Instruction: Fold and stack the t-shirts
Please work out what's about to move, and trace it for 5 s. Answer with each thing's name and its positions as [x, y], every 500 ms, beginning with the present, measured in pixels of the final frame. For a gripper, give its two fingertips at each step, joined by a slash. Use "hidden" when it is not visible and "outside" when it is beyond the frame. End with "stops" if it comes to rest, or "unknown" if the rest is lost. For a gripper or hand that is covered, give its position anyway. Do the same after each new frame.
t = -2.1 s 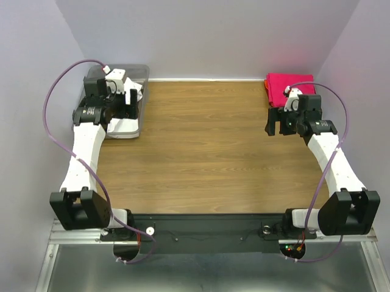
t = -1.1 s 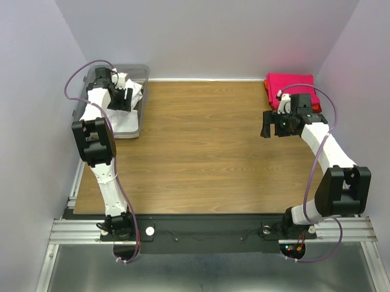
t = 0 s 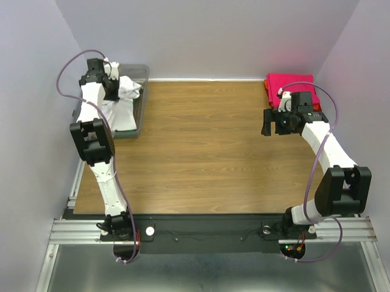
white t-shirt: [119, 106] [112, 92] [186, 95] [210, 129] [202, 144] [200, 144] [199, 144] [198, 142] [196, 140] [194, 138] [193, 136]
left gripper: [113, 99]/[117, 99] [110, 51]/[108, 55] [171, 47]/[170, 49] [188, 88]/[184, 91] [199, 127]/[187, 130] [227, 140]/[218, 155] [244, 168]/[227, 178] [206, 141]/[203, 143] [177, 105]/[176, 107] [164, 106]/[163, 108] [159, 103]/[158, 106]
right gripper: [266, 135]/[279, 134] [267, 133]/[280, 133] [276, 127]/[289, 128] [275, 130]/[288, 131] [264, 140]/[276, 142] [261, 145]/[272, 148] [260, 149]/[270, 152] [256, 150]/[266, 150] [244, 151]/[254, 155] [231, 154]/[241, 170] [234, 153]/[244, 166]

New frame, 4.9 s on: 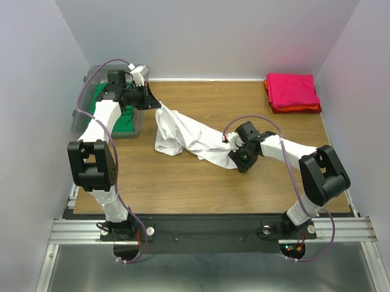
white t-shirt: [193, 137] [193, 130] [210, 115] [209, 112] [219, 78] [215, 69] [209, 98] [212, 127] stops
left gripper: [161, 105]/[160, 108] [154, 95]/[153, 98] [153, 86]/[152, 88] [148, 72]/[146, 74] [152, 37]/[150, 39] [156, 54]/[154, 56] [160, 118]/[158, 122] [155, 147]/[152, 165] [171, 155]/[161, 165] [171, 160]/[161, 166] [174, 173]/[162, 176]
right gripper: [230, 156]/[241, 171] [251, 141]/[255, 148] [280, 92]/[282, 97] [283, 75]/[285, 79] [288, 33]/[290, 37] [280, 49]/[282, 52] [270, 108]/[274, 113] [271, 151]/[283, 161] [264, 139]/[277, 154] [259, 135]/[266, 153] [259, 132]/[266, 152]

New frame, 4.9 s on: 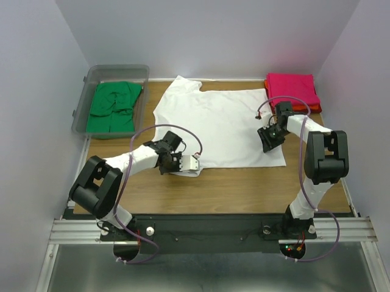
white t-shirt: [214, 128] [215, 131] [217, 135] [218, 138] [217, 143] [216, 149] [214, 156] stops
left gripper: [172, 171]/[162, 174] [182, 189]/[165, 187] [184, 153]/[171, 160] [182, 160]/[168, 170] [182, 146]/[169, 159] [178, 146]/[167, 160] [177, 138]/[167, 153] [178, 106]/[172, 123] [178, 91]/[175, 110] [180, 88]/[176, 107] [180, 87]/[178, 106]
right gripper: [259, 131]/[266, 151] [261, 137]/[269, 156] [261, 133]/[269, 152] [260, 139]/[270, 158] [258, 131]/[266, 151] [257, 131]/[264, 151] [265, 120]/[269, 139] [271, 105]/[272, 123] [272, 102]/[273, 120] stops

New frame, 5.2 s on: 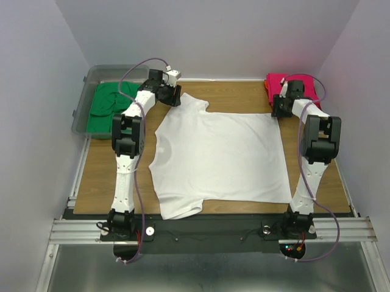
left gripper: [180, 87]/[178, 105] [185, 82]/[180, 100] [188, 90]/[182, 106] [183, 94]/[175, 110] [182, 86]/[175, 104] [185, 90]/[179, 106] [178, 100]/[176, 103] [176, 99]/[174, 102] [171, 96]/[168, 99] [166, 102]/[164, 106] [162, 123]/[159, 127]
right gripper: [274, 99]/[273, 116] [275, 103]/[275, 116] [275, 103]/[275, 116] [275, 107]/[274, 118] [274, 109]/[273, 120] [273, 111]/[273, 121] [271, 118]/[273, 121] [271, 114]/[273, 117] [274, 107]/[276, 110] [275, 107]/[278, 111] [275, 121]/[278, 124]

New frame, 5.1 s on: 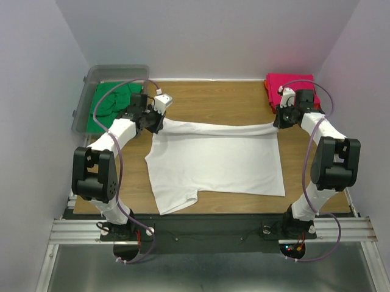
left gripper: [161, 128]/[158, 133] [167, 133]/[159, 150] [170, 128]/[161, 146] [168, 133]/[159, 149] [174, 134]/[165, 149] [188, 130]/[177, 145] [200, 141]/[189, 153] [185, 129]/[174, 145] [181, 119]/[172, 137] [179, 118]/[170, 136] [174, 118]/[166, 137]
right gripper: [275, 124]/[278, 128] [270, 122]/[272, 142] [266, 120]/[269, 141] [264, 123]/[268, 143] [264, 123]/[268, 142] [265, 119]/[269, 139] [266, 122]/[270, 142] [271, 123]/[279, 143] [268, 128]/[275, 149] [267, 131]/[274, 153] [269, 134]/[277, 155]

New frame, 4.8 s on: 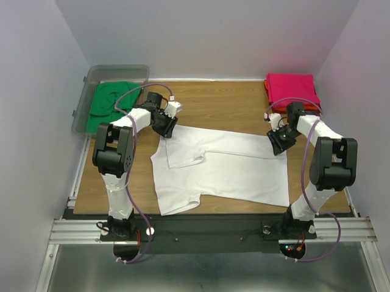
white t-shirt: [217, 168] [217, 167] [218, 167] [218, 158] [217, 146] stops
left gripper: [177, 119]/[168, 137] [172, 117]/[164, 136] [171, 110]/[166, 130] [171, 104]/[166, 124] [169, 100]/[164, 118] [166, 102]/[160, 121] [173, 148]/[161, 163] [178, 169]/[163, 181] [178, 171]/[163, 182] [180, 172]/[163, 183] [181, 174]/[164, 181]
right gripper: [268, 134]/[276, 155] [270, 135]/[278, 156] [270, 126]/[277, 147] [270, 113]/[274, 133] [268, 103]/[271, 122] [272, 112]/[276, 131] [272, 149]/[283, 166] [272, 161]/[286, 177] [273, 158]/[289, 174] stops

